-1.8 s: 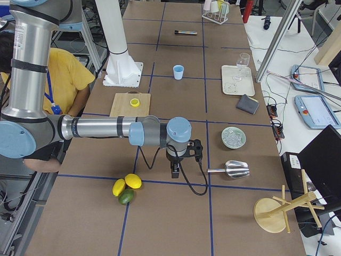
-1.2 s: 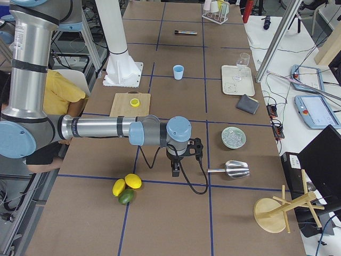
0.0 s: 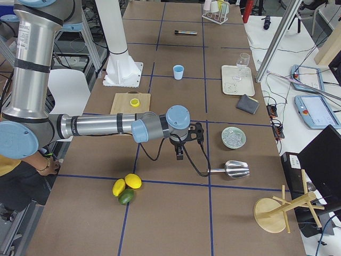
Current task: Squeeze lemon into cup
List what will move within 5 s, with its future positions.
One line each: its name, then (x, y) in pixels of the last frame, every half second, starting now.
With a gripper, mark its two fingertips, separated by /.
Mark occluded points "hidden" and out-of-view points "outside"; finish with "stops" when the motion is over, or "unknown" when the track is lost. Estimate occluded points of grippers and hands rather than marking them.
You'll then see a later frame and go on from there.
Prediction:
robot's right gripper: (177, 135)/(179, 152) (170, 116)/(170, 131) (159, 95)/(157, 108) (145, 92)/(143, 103) (140, 94)/(138, 105) (137, 97)/(135, 107) stops

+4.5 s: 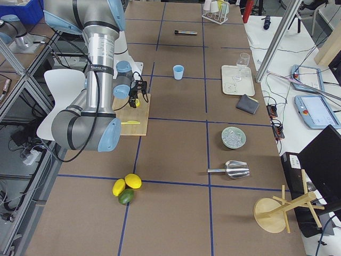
yellow lemon slice: (136, 102) (136, 102) (137, 101) (137, 101) (141, 95) (145, 89) (157, 80) (169, 72) (181, 64) hidden hidden
robot's right gripper: (137, 99)/(135, 107) (137, 99)/(136, 107) (138, 100)/(137, 107) (138, 99)/(137, 105) (139, 97)/(138, 103) (146, 87)/(144, 93) (162, 72)/(160, 78) (177, 65)/(175, 71) (182, 63)/(179, 69) stops

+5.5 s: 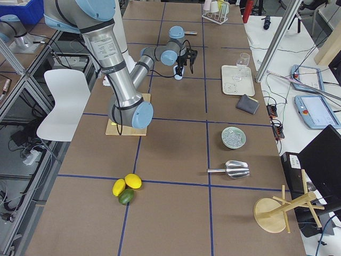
robot's left gripper: (195, 2)/(193, 4) (195, 19)/(194, 23) (194, 25)/(193, 30) (193, 28)/(192, 32) (192, 30)/(191, 34) (191, 31)/(190, 35) (191, 32)/(190, 35) (191, 32)/(191, 34) (194, 28)/(193, 29) (194, 27)/(192, 28) (194, 30)/(191, 31)
robot's right gripper: (185, 68)/(181, 79) (184, 86)/(182, 97) (183, 89)/(181, 101) (183, 90)/(180, 101) (183, 90)/(180, 102) (183, 90)/(180, 101) (183, 90)/(180, 101) (182, 90)/(180, 101) (183, 88)/(180, 100) (184, 89)/(181, 101) (186, 91)/(183, 103)

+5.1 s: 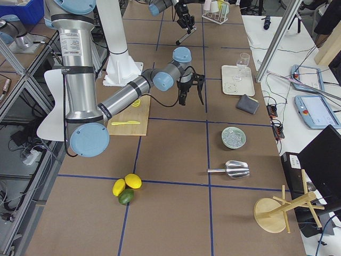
metal muddler with black tip: (186, 36) (186, 43) (186, 50) hidden hidden hidden hidden hidden hidden (195, 42) (195, 38)
robot's left gripper: (193, 32)/(190, 33) (191, 44)/(188, 45) (190, 49)/(188, 50) (189, 54)/(187, 56) (187, 58)/(184, 60) (185, 60)/(183, 61) (185, 57)/(182, 59) (187, 48)/(184, 50) (193, 42)/(190, 44) (202, 37)/(200, 40) (202, 34)/(201, 35)

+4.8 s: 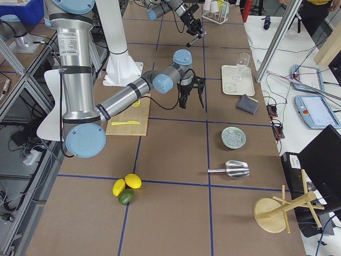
metal muddler with black tip: (196, 39) (193, 36) (189, 34) (186, 31) stops
robot's left gripper: (203, 35)/(201, 38) (199, 28)/(199, 29) (193, 29)/(193, 31) (192, 31)/(191, 33) (191, 32)/(191, 34) (191, 32)/(191, 34) (190, 32)/(190, 34) (190, 32)/(190, 34) (190, 32)/(190, 34) (191, 30)/(190, 35) (194, 23)/(193, 29)

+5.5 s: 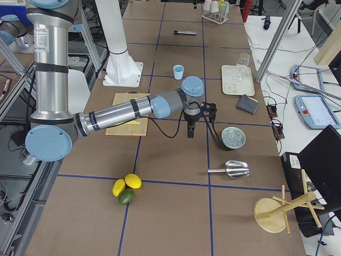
robot's left gripper: (197, 5)/(195, 10) outside outside stops
robot's right gripper: (192, 119)/(190, 134) (189, 150)/(192, 168) (184, 157)/(187, 176) (183, 157)/(187, 176) (183, 157)/(186, 175) (182, 158)/(185, 177) stops

